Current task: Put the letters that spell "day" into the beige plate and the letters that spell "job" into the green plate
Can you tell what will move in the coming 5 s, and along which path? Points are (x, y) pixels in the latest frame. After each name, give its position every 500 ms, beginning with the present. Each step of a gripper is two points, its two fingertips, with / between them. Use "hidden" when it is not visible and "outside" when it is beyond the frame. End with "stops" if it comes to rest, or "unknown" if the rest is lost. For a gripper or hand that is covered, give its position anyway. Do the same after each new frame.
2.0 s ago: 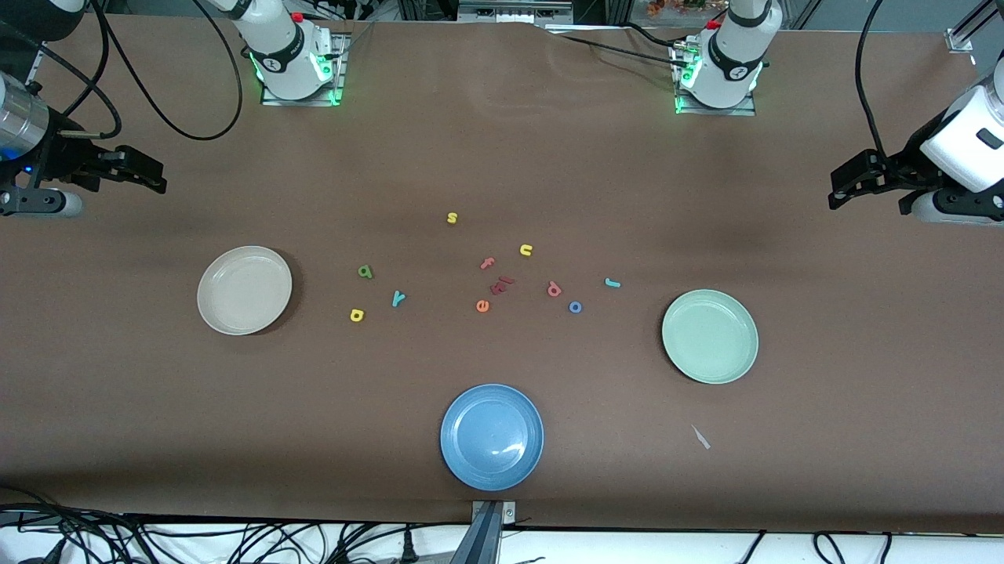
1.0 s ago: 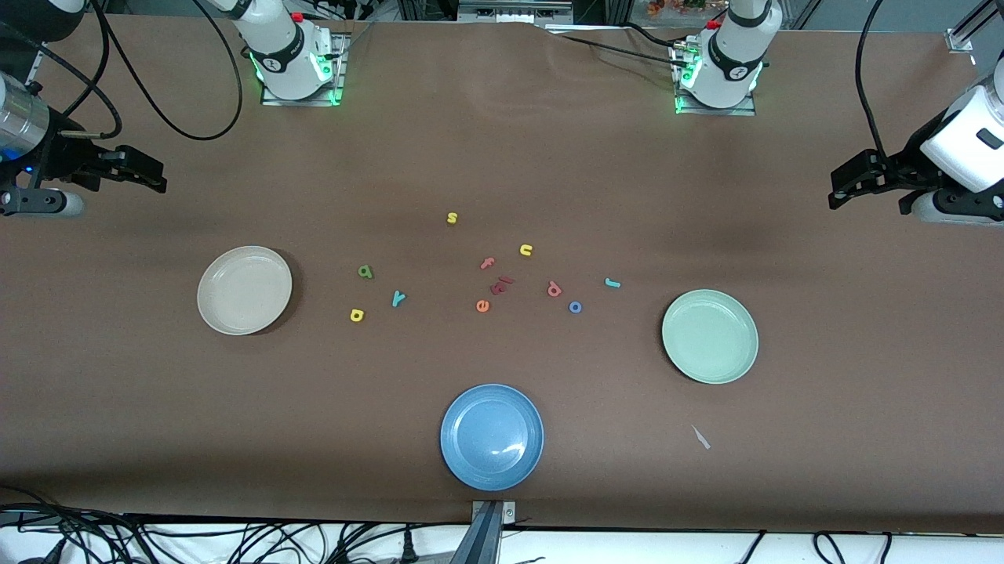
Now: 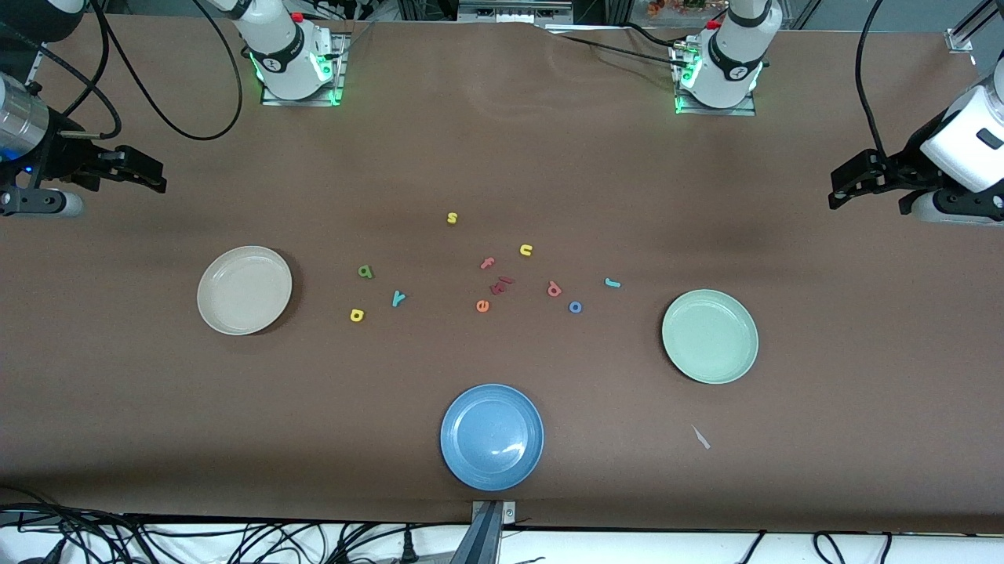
robot's left gripper: (832, 202)/(898, 206) (837, 203)/(903, 206) (839, 203)/(905, 206) (839, 203)/(905, 206) (839, 203)/(905, 206) (839, 203)/(905, 206) (839, 203)/(905, 206) (839, 203)/(905, 206) (838, 203)/(904, 206) (830, 203)/(895, 207) (742, 221)/(799, 233)
robot's right gripper: (101, 186)/(162, 187) (102, 185)/(162, 186) (102, 184)/(163, 186) (102, 183)/(163, 185) (102, 183)/(163, 185) (103, 181)/(164, 183) (104, 180)/(164, 182) (104, 180)/(164, 182) (104, 179)/(164, 181) (108, 176)/(168, 178) (126, 176)/(185, 175)

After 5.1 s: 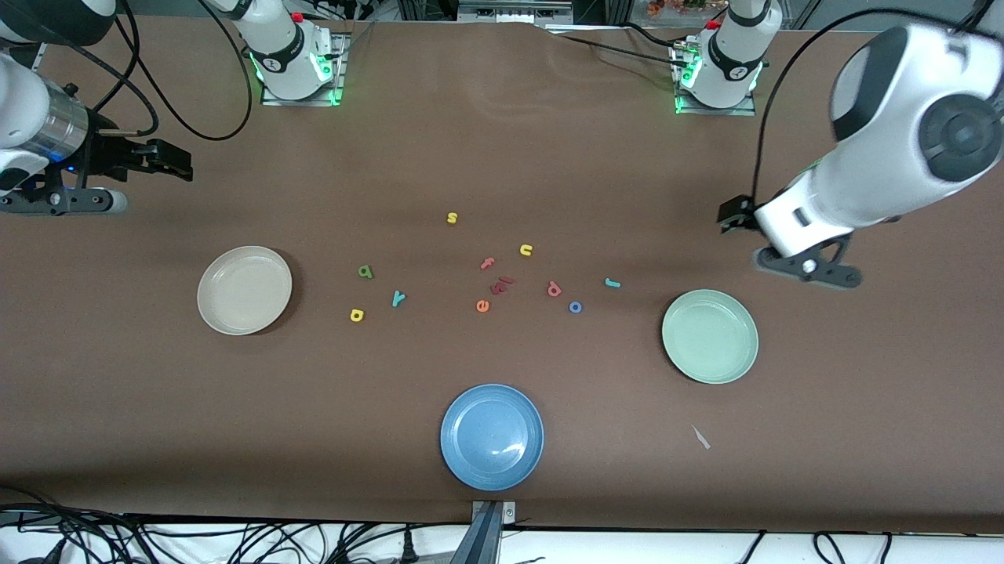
robot's left gripper: (728, 227)/(784, 239) (683, 268)/(735, 280) (624, 284)/(671, 276) (603, 294)/(643, 275) (597, 304)/(624, 272) (596, 294)/(611, 271) (600, 290)/(609, 272) (605, 289)/(610, 278) (608, 287)/(613, 277) stops
robot's right gripper: (129, 176)/(188, 175) (185, 190)/(242, 188) (280, 249)/(329, 244) (312, 262)/(356, 257) (334, 268)/(375, 262) (338, 273)/(377, 262) (342, 272)/(376, 262) (348, 273)/(373, 266) (353, 272)/(372, 267) (357, 272)/(368, 269) (329, 283)/(342, 280)

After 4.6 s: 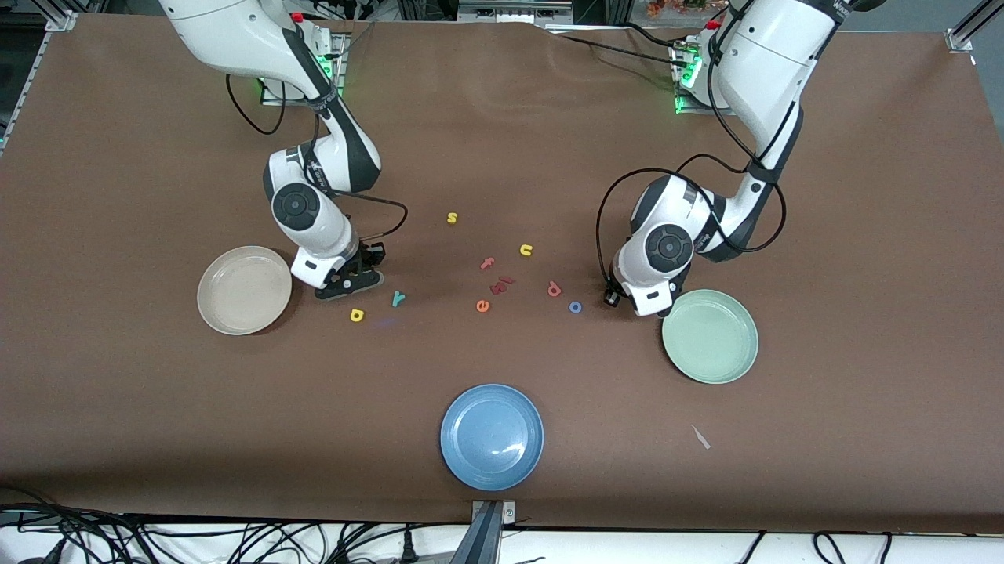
robot's left gripper: (610, 284)/(614, 273) (610, 283)/(612, 279) (632, 286)/(634, 283) (693, 298)/(697, 295) (690, 296)/(695, 293) (679, 313)/(710, 295) (616, 296)/(656, 283) (574, 294)/(611, 281) (555, 304)/(588, 286) (557, 315)/(588, 298) (561, 309)/(585, 296)
robot's right gripper: (357, 272)/(368, 269) (314, 287)/(327, 285) (255, 295)/(268, 294) (254, 301)/(294, 299) (312, 301)/(352, 309) (332, 312)/(369, 323) (344, 312)/(372, 320) (349, 314)/(366, 319) (351, 315)/(362, 318) (334, 313)/(345, 315) (269, 300)/(281, 299)

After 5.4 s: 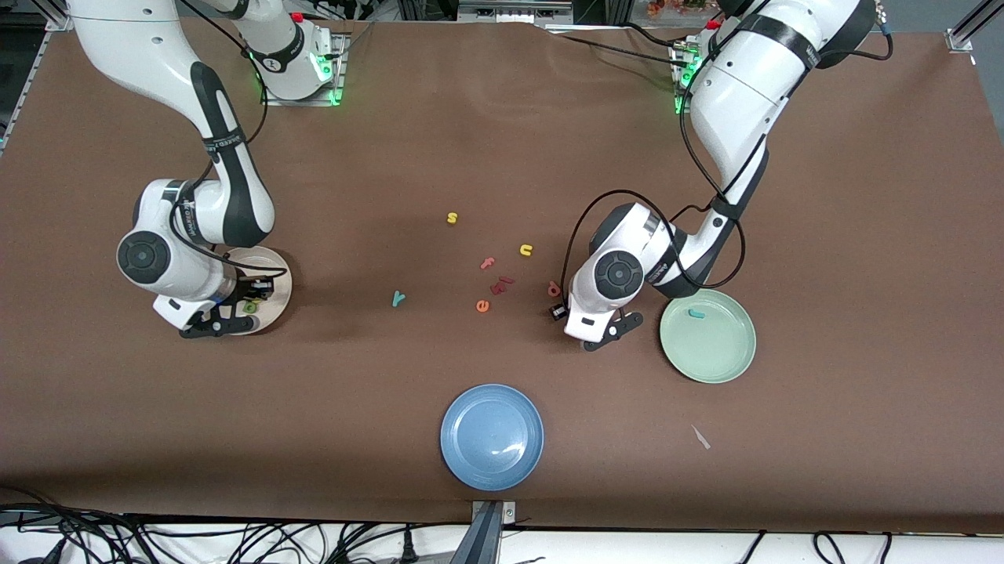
teal letter y: (398, 298) (398, 298) (398, 298) hidden hidden hidden hidden hidden hidden hidden (259, 285)
robot's left gripper: (564, 307)/(585, 295) (570, 306)/(583, 298) (573, 306)/(582, 301) (614, 311)/(624, 305) (665, 316)/(676, 312) (677, 315)/(688, 311) (664, 320)/(691, 310) (599, 316)/(634, 292) (549, 312)/(577, 286) (542, 302)/(567, 279) (546, 297)/(562, 281)
robot's right gripper: (250, 298)/(262, 296) (245, 295)/(271, 293) (299, 286)/(340, 294) (356, 286)/(392, 301) (372, 286)/(405, 303) (378, 288)/(407, 302) (386, 292)/(402, 300) (391, 295)/(400, 300) (346, 291)/(357, 293) (266, 278)/(278, 277) (239, 281)/(260, 277)

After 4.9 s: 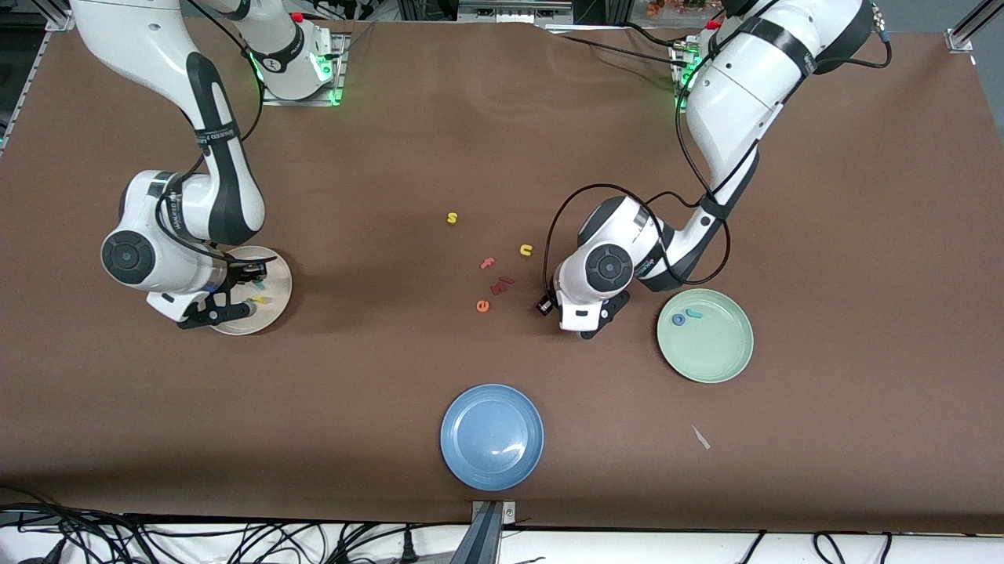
robot's left gripper: (546, 297)/(562, 281) (549, 292)/(558, 283) (556, 297)/(564, 290) (618, 308)/(627, 301) (699, 319)/(710, 315) (698, 318)/(709, 315) (698, 326)/(724, 321) (729, 327)/(777, 317) (793, 283)/(856, 280) (795, 242)/(858, 246) (802, 211)/(865, 217)
robot's right gripper: (242, 280)/(258, 277) (249, 277)/(293, 274) (279, 255)/(325, 255) (279, 239)/(328, 240) (224, 215)/(279, 215) (148, 186)/(209, 182) (98, 181)/(162, 181) (99, 184)/(161, 184) (104, 191)/(165, 191) stops

